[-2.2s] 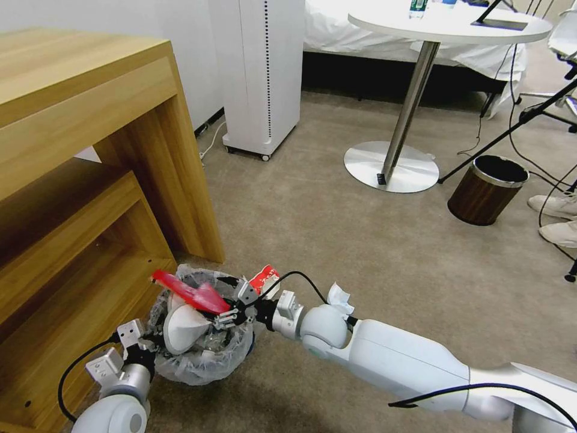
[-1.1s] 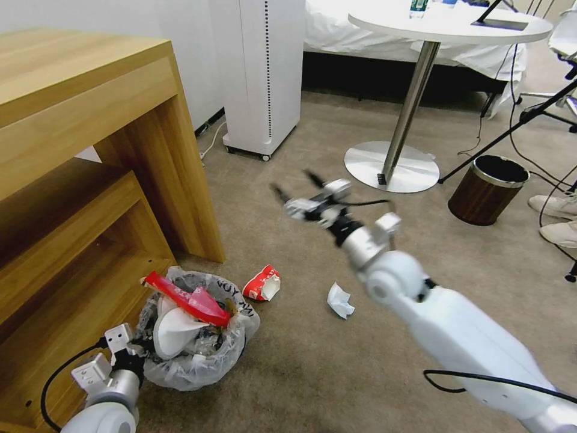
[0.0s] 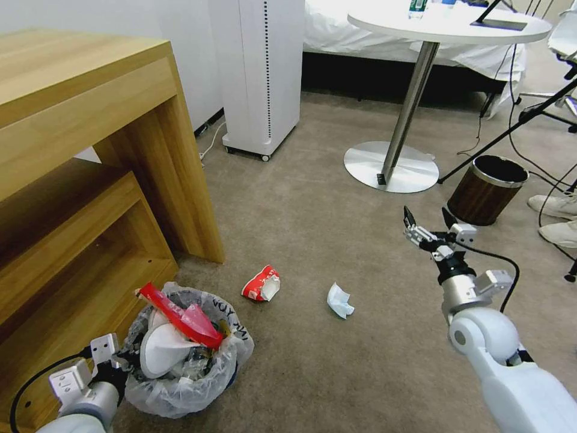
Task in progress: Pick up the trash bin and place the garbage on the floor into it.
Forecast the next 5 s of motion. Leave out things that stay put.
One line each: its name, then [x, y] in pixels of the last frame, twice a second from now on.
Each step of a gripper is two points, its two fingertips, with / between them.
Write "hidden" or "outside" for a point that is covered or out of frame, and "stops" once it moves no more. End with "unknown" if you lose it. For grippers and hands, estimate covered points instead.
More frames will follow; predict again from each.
crumpled white tissue: [340, 301] [340, 301] [340, 303] [342, 313] [344, 328] [346, 338] stops
crushed red paper cup: [261, 284] [261, 284] [261, 286] [261, 295] [261, 308] [261, 317] stops
robot's right gripper: [445, 211]/[407, 210] [440, 222]/[402, 220] [432, 227]/[395, 226] [428, 227]/[391, 227] [427, 227]/[390, 227] [421, 228]/[384, 229] [394, 253]/[362, 253] [368, 318]/[338, 319] [358, 334]/[330, 338] [347, 337]/[323, 341] [344, 338]/[335, 340]

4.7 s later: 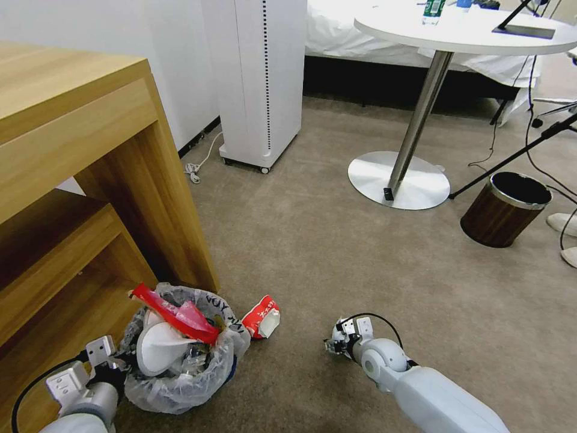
crumpled white tissue: [346, 340] [348, 339] [341, 309] [272, 283] [214, 266] [205, 286] [197, 304] [201, 297] [206, 297] [203, 302] [194, 308]
robot's left gripper: [137, 339]/[137, 339] [138, 338]/[138, 338] [136, 338]/[137, 338] [139, 335]/[139, 335] [144, 332]/[144, 332] [145, 330]/[146, 330] [146, 330]/[146, 330] [147, 330]/[148, 330] [148, 331]/[149, 331] [141, 333]/[142, 333] [130, 342]/[130, 342]
robot's right gripper: [345, 337]/[326, 341] [341, 338]/[338, 339] [324, 293]/[324, 293] [231, 248]/[231, 248] [186, 280]/[186, 280] [195, 301]/[195, 301] [194, 320]/[194, 320] [202, 303]/[194, 308] [218, 292]/[193, 309] [241, 249]/[207, 267] [279, 217]/[245, 228]

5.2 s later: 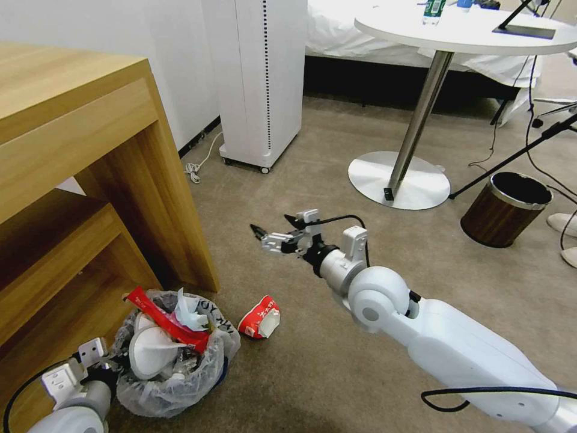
trash bin with plastic liner: [176, 353] [178, 354] [179, 353] [181, 351] [183, 348] [184, 346] [183, 345] [184, 345] [188, 341] stops
red plastic wrapper: [169, 320] [171, 321] [171, 320] [173, 319] [174, 316] [175, 315] [174, 314] [175, 313] [180, 309] stops
crumpled white tissue: [190, 311] [192, 312] [194, 311] [195, 310] [195, 307] [196, 306] [196, 305] [196, 305] [201, 301] hidden hidden
crushed red paper cup: [261, 318] [261, 318] [261, 318] [261, 318] [259, 318] [261, 318] [272, 297] [275, 247] [211, 281] [188, 306] [188, 320]
robot's left gripper: [126, 345]/[127, 345] [129, 347]/[130, 347] [130, 345]/[131, 345] [132, 343]/[133, 343] [134, 341]/[134, 340] [136, 339]/[136, 339] [136, 339]/[136, 338] [137, 337]/[137, 337] [142, 333]/[142, 332] stops
robot's right gripper: [292, 216]/[258, 223] [311, 275]/[284, 264] [284, 304]/[259, 290] [280, 317]/[254, 305] [269, 324]/[248, 315] [268, 325]/[261, 323] [277, 304]/[276, 304] [269, 249]/[269, 249] [221, 288]/[221, 288] [196, 313]/[196, 313] [199, 329]/[199, 329]

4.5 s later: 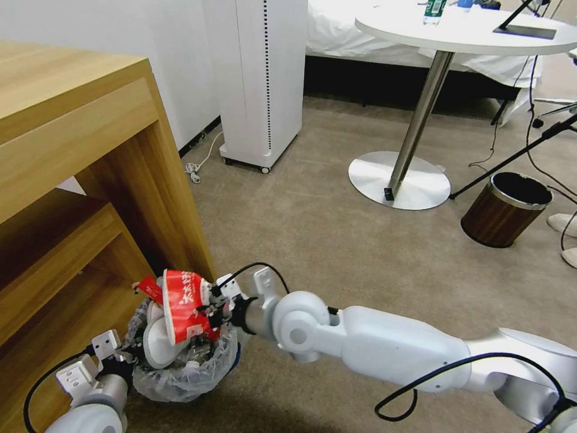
trash bin with plastic liner: [187, 341] [187, 340] [188, 339] [189, 340] [190, 341] [192, 347] [195, 352] stops
red plastic wrapper: [179, 309] [180, 313] [180, 316] [181, 316] [181, 316] [182, 320] [183, 325] [179, 326] [184, 323] stops
crushed red paper cup: [188, 306] [188, 320] [188, 331] [191, 332] [194, 333] [195, 337] [195, 337] [192, 334] [199, 334] stops
robot's left gripper: [141, 332]/[141, 332] [141, 332]/[142, 332] [143, 333]/[143, 333] [144, 334]/[144, 333] [143, 334]/[143, 334] [143, 341]/[144, 340] [151, 351]/[151, 351] [149, 353]/[149, 352] [136, 355]/[156, 344] [119, 355]/[158, 334] [105, 333]/[149, 315]
robot's right gripper: [196, 313]/[196, 313] [199, 329]/[199, 329] [200, 326]/[194, 329] [219, 315]/[193, 329] [234, 292]/[199, 309] [272, 197]/[237, 205] [307, 170]/[272, 173] [310, 175]/[276, 177] [311, 182]/[277, 186] [314, 185]/[279, 190] [320, 187]/[285, 191]

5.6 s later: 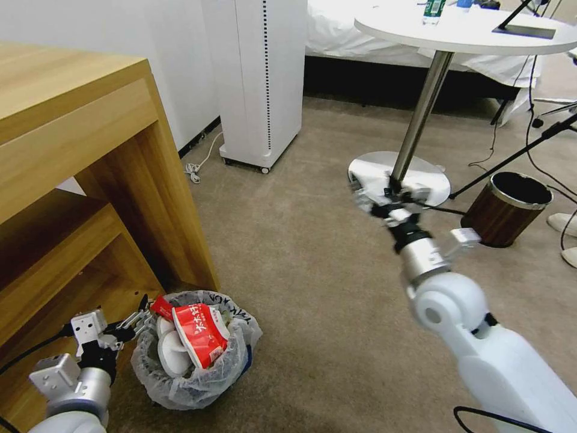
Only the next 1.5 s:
robot's left gripper: [98, 308]/[146, 295] [103, 306]/[151, 296] [107, 303]/[153, 296] [108, 299]/[154, 292]
robot's right gripper: [414, 168]/[377, 163] [480, 194]/[437, 185] [465, 233]/[426, 223] [445, 246]/[408, 237]

